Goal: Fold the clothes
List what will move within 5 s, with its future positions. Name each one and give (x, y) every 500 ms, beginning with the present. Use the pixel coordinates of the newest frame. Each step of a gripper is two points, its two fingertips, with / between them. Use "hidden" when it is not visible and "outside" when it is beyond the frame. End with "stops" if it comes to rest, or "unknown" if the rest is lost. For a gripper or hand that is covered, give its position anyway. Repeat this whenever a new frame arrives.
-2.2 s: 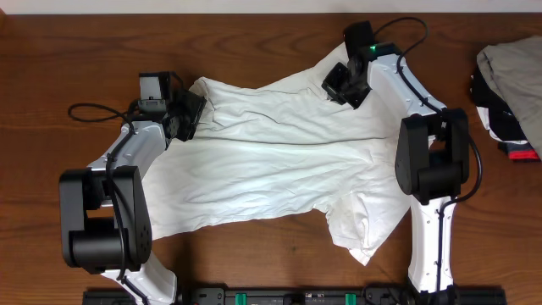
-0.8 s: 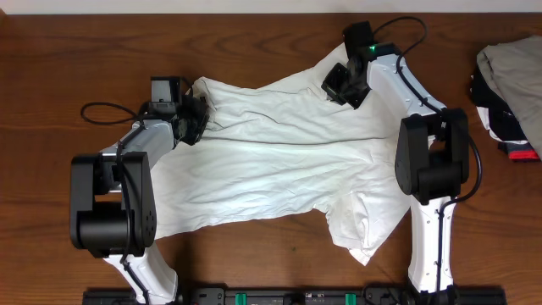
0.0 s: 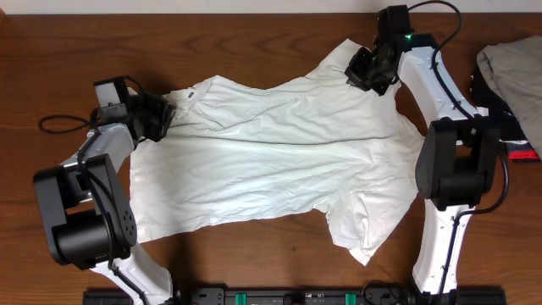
robot's left gripper: (173, 107)/(174, 106) (161, 92)/(161, 91) (149, 96)/(149, 95) (138, 107)/(138, 107) (140, 116)/(140, 115) (140, 120)/(140, 120) (139, 121)/(139, 121) (139, 123)/(139, 122) (139, 123)/(139, 122) (138, 124)/(138, 124) (137, 137)/(142, 116)
robot's right gripper: (349, 81)/(349, 81) (353, 81)/(353, 81) (359, 82)/(359, 82) (367, 95)/(367, 95) (368, 99)/(368, 99) (372, 108)/(372, 108) (375, 113)/(375, 113) (384, 112)/(384, 112) (386, 108)/(387, 108) (386, 113)/(389, 114) (366, 101)/(386, 110)

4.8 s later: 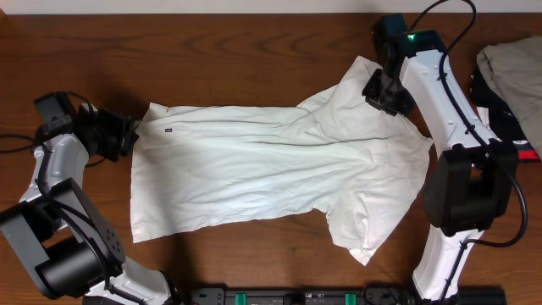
robot's left gripper: (137, 134)/(141, 118) (125, 131)/(133, 107) (203, 99)/(204, 99) (231, 123)/(231, 122) (222, 127)/(223, 127) (197, 125)/(198, 125) (182, 127)/(182, 126) (165, 127)/(166, 126) (164, 126)/(165, 126) (155, 127)/(156, 127) (153, 127)/(154, 127)
robot's right gripper: (379, 107)/(386, 110) (352, 95)/(383, 104) (307, 76)/(307, 76) (275, 112)/(275, 112) (286, 119)/(286, 119) (300, 117)/(300, 117) (318, 122)/(318, 122) (326, 122)/(326, 122) (344, 117)/(346, 117) (368, 119)/(371, 120) (378, 120)/(379, 120)

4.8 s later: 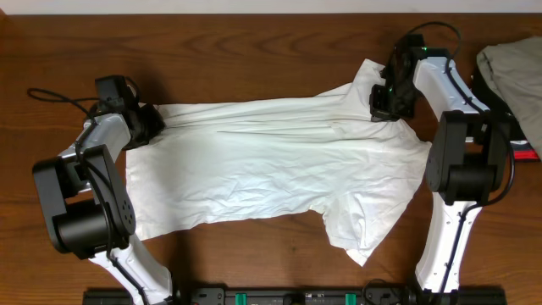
robot's left gripper: (153, 127)/(154, 127) (149, 127)/(158, 121) (120, 133)/(151, 112) (101, 122)/(135, 95) (105, 166)/(143, 135) (116, 204)/(155, 172) (131, 231)/(167, 199) (150, 239)/(180, 206) (153, 225)/(181, 193) (151, 221)/(177, 189) (145, 224)/(168, 189)
robot's right gripper: (375, 119)/(377, 120) (383, 119)/(386, 120) (415, 116)/(421, 118) (409, 93)/(440, 104) (397, 117)/(436, 127) (380, 151)/(425, 160) (365, 197)/(409, 211) (350, 212)/(389, 228) (338, 221)/(376, 234) (324, 251)/(364, 252) (327, 252)/(366, 246)

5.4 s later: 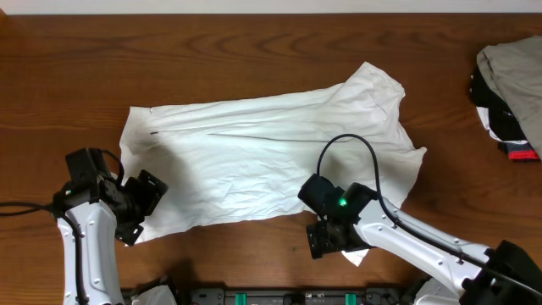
white t-shirt: (280, 160) (280, 160) (280, 160) (280, 160) (280, 160) (280, 160) (280, 160) (280, 160) (281, 159) (280, 155) (279, 149)
robot's left gripper: (143, 224)/(166, 189) (146, 223)/(169, 188) (146, 225)/(170, 190) (130, 236)/(146, 197) (112, 226)/(126, 188) (120, 239)/(134, 201) (125, 238)/(134, 216) (135, 230)/(135, 229) (143, 226)/(143, 225) (141, 224)/(142, 223) (119, 199)/(119, 198)
robot's right gripper: (318, 249)/(357, 242) (317, 253)/(357, 248) (325, 249)/(352, 247) (326, 248)/(352, 246) (325, 248)/(352, 246) (323, 247)/(349, 245) (322, 246)/(349, 244) (330, 243)/(340, 243) (342, 231)/(342, 231) (343, 199)/(343, 199) (360, 175)/(360, 175)

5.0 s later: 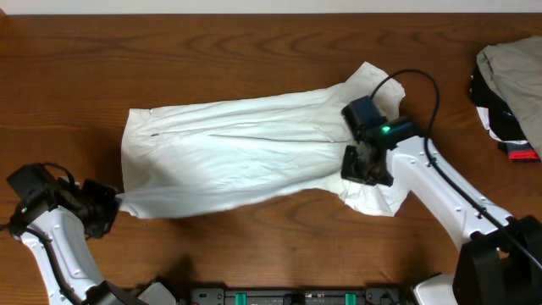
white t-shirt: (279, 149) (283, 142) (285, 136) (284, 133) stops
robot's left gripper: (119, 199)/(119, 198) (111, 167)/(111, 166) (122, 150)/(123, 149) (121, 152)/(122, 151) (120, 148)/(121, 147) (118, 141)/(118, 141) (129, 137)/(130, 136) (124, 148)/(135, 132) (114, 147)/(133, 121) (125, 154)/(144, 127) (155, 171)/(175, 146)
robot's right gripper: (360, 175)/(360, 175) (360, 150)/(360, 150) (355, 133)/(355, 133) (357, 120)/(357, 120) (349, 120)/(350, 120) (349, 116)/(349, 116) (348, 106)/(349, 106) (347, 104)/(368, 109) (351, 104)/(385, 112) (357, 125)/(385, 129) (347, 141)/(369, 141)

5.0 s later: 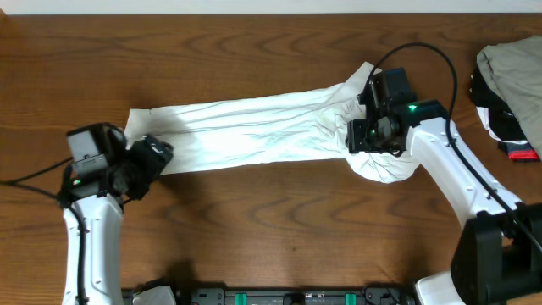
robot's left gripper: (155, 171)/(175, 146) (194, 167)/(219, 149) (213, 163)/(238, 149) stops
robot's right gripper: (347, 141)/(369, 141) (348, 146)/(370, 146) (355, 141)/(365, 141) (362, 124)/(362, 124) (360, 107)/(360, 107) (362, 100)/(362, 100) (358, 94)/(358, 94) (358, 89)/(358, 89) (351, 95)/(372, 97) (361, 72)/(402, 75) (330, 107)/(330, 107)

